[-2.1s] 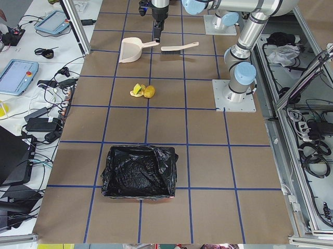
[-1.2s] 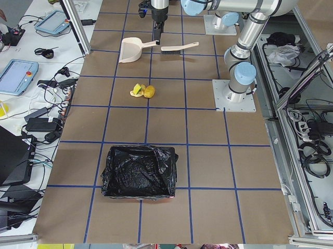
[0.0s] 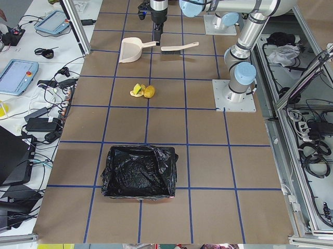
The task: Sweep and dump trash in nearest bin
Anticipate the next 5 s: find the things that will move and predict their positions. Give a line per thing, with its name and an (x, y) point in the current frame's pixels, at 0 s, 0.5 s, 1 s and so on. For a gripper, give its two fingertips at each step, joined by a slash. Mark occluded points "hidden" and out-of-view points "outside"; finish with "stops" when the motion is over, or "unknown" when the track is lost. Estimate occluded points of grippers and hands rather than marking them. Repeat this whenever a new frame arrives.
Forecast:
beige hand brush: (177, 49) (177, 49) (177, 49) (177, 49) (177, 49) (177, 49) (178, 49) (178, 50) (178, 47) (180, 45) (181, 42)
robot's left gripper: (158, 45)/(161, 34) (159, 46)/(161, 35) (157, 49)/(158, 38) (149, 53)/(150, 42) (139, 51)/(140, 41) (132, 45)/(133, 36) (135, 45)/(136, 36) (139, 46)/(140, 37) (146, 49)/(147, 41) (149, 49)/(150, 41) (150, 48)/(150, 44)
robot's right gripper: outside outside (172, 18)/(170, 10) (184, 38)/(182, 30) (189, 47)/(187, 39) (191, 49)/(189, 43) (192, 49)/(191, 46) stops

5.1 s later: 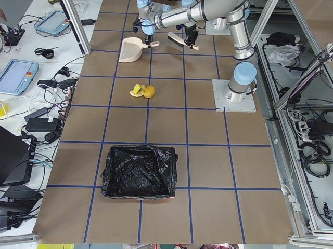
beige dustpan: (134, 49) (134, 48) (131, 52) (128, 58) (124, 64) (128, 74) (133, 85) (137, 96) (140, 108) (142, 111) (142, 111)
beige hand brush: (181, 42) (181, 40) (181, 40) (181, 40) (181, 40) (178, 38) (174, 40) (170, 46) (166, 51) (163, 60) (161, 69)
robot's left gripper: (150, 48)/(150, 44) (150, 47)/(151, 44) (147, 49)/(148, 46) (141, 57)/(143, 53) (138, 65)/(142, 63) (139, 77)/(143, 74) (140, 96)/(146, 94) (140, 110)/(146, 109) (137, 119)/(143, 119) (138, 123)/(144, 123) (138, 123)/(144, 123)
robot's right gripper: (191, 48)/(193, 46) (189, 48)/(192, 46) (189, 48)/(192, 46) (189, 48)/(191, 46) (188, 48)/(190, 46) (187, 48)/(190, 46) (187, 48)/(189, 46) (181, 50)/(184, 48) (173, 58)/(176, 57) (174, 69)/(177, 67) (174, 78)/(176, 76)

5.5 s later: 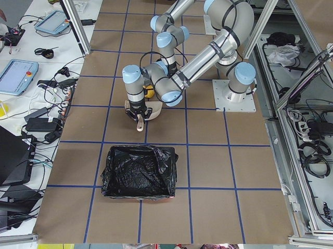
beige hand brush: (159, 79) (158, 84) (158, 89) (157, 92) (154, 90) (151, 89) (147, 87) (144, 87) (145, 91) (147, 90) (150, 83)
orange potato-like lump: (149, 92) (147, 96) (145, 101) (144, 104) (143, 105) (143, 105) (143, 105) hidden hidden hidden hidden
robot's right gripper: (173, 89)/(176, 87) (174, 92)/(175, 89) (174, 91)/(174, 89) (178, 93)/(177, 90) (178, 87)/(179, 85) (168, 83)/(170, 80) (155, 87)/(158, 85) (159, 87)/(160, 84) (160, 86)/(160, 84) (164, 89)/(162, 87) (166, 87)/(164, 86)

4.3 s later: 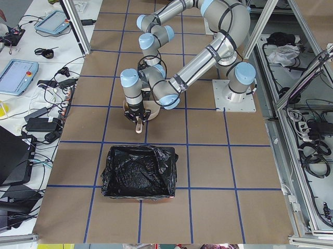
beige dustpan: (142, 112) (142, 112) (142, 112) (141, 111) (141, 109) (140, 110) (138, 118) (136, 126) (134, 141) (133, 158) (131, 174)
beige hand brush: (146, 93) (149, 86) (152, 79) (154, 70) (155, 59) (161, 50) (168, 48) (174, 46) (175, 47) (175, 49) (175, 50)
orange potato-like lump: hidden hidden (146, 110) (146, 109) (146, 108) (145, 109) (145, 117) (144, 124) (144, 139) (143, 155) (143, 171)
yellow sponge wedge: hidden hidden (150, 106) (150, 105) (150, 104) (150, 105) (150, 112) (149, 119) (149, 133) (148, 148) (148, 163)
robot's left gripper: (137, 124)/(143, 124) (138, 124)/(143, 124) (138, 124)/(143, 124) (138, 124)/(143, 124) (137, 123)/(142, 123) (136, 120)/(142, 120) (135, 126)/(141, 126) (132, 141)/(139, 141) (128, 160)/(135, 160) (127, 180)/(135, 179) (128, 197)/(136, 197)
robot's right gripper: (162, 87)/(160, 85) (165, 90)/(163, 88) (167, 81)/(165, 79) (166, 69)/(164, 67) (168, 57)/(168, 54) (177, 47)/(177, 45) (187, 44)/(186, 41) (189, 44)/(189, 42) (189, 46)/(189, 44) (187, 48)/(187, 45) (187, 49)/(186, 43)

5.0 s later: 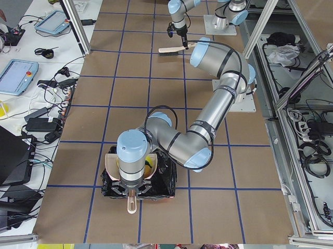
beige dustpan: (131, 173) (133, 182) (134, 191) (132, 189) (131, 188) (125, 179) (115, 159) (105, 131) (101, 106) (103, 83) (107, 66)
orange potato-like lump: (143, 170) (147, 176) (151, 180) (149, 171) (147, 163) (147, 159) stops
yellow sponge wedge: (148, 162) (148, 166) (149, 170) (153, 174) (157, 178) stops
robot's left gripper: (128, 196)/(136, 195) (128, 206)/(137, 205) (128, 210)/(136, 210) (121, 200)/(130, 200) (120, 196)/(129, 197) (115, 191)/(124, 192) (112, 172)/(121, 173) (112, 143)/(120, 142) (116, 116)/(122, 114) (122, 92)/(126, 89) (126, 70)/(129, 67)
robot's right gripper: (187, 49)/(186, 43) (185, 48)/(184, 42) (173, 35)/(173, 27) (171, 14)/(171, 6) outside outside outside stops

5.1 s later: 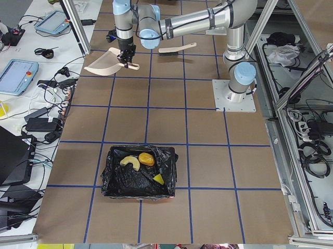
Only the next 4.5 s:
beige dustpan: (108, 63) (114, 55) (120, 48) (122, 47) (124, 46) (125, 46) (127, 48) (128, 49) stops
robot's left gripper: (127, 67)/(130, 64) (135, 59)/(137, 55) (137, 49)/(138, 45) (135, 46)/(136, 43) (138, 44)/(139, 41) (141, 43)/(141, 40) (142, 45)/(143, 42) (143, 45)/(143, 42) (143, 45)/(144, 41) (144, 46)/(145, 40)

